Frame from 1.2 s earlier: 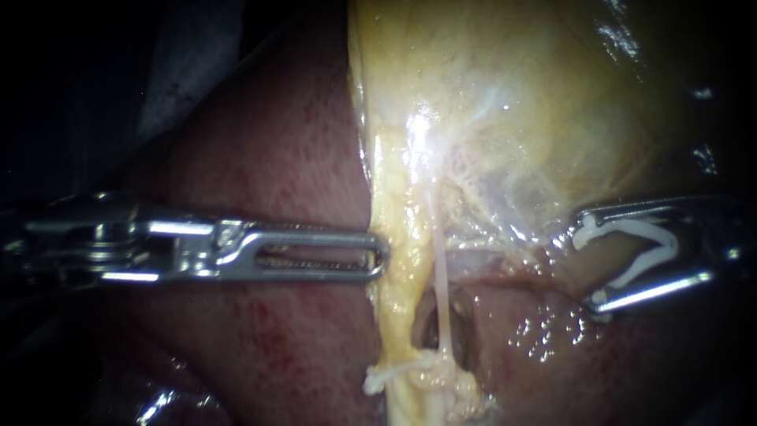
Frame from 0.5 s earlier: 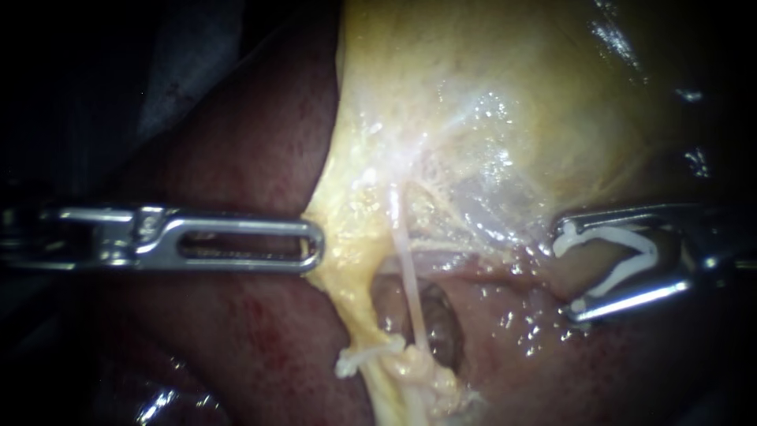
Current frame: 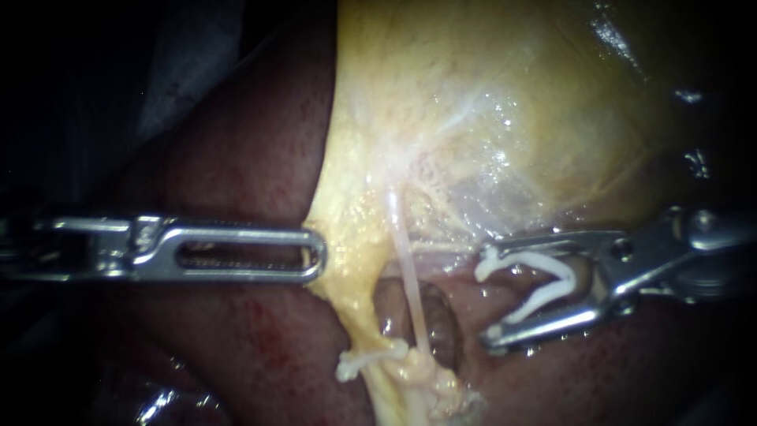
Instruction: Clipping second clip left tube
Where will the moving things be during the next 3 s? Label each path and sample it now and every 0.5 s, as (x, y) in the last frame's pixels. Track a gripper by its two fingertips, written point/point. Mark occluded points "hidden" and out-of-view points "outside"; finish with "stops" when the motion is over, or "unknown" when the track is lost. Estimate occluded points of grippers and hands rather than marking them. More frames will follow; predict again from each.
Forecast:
white V-shaped surgical clip: (529, 286) (480, 302) (431, 318) (394, 333) (373, 340) (364, 341) (361, 342)
right gripper: (480, 251)/(485, 342) (436, 268)/(437, 354) (391, 284)/(389, 367) (359, 300)/(353, 383) (334, 318)/(333, 382) (327, 331)/(329, 368) (325, 338)/(329, 357)

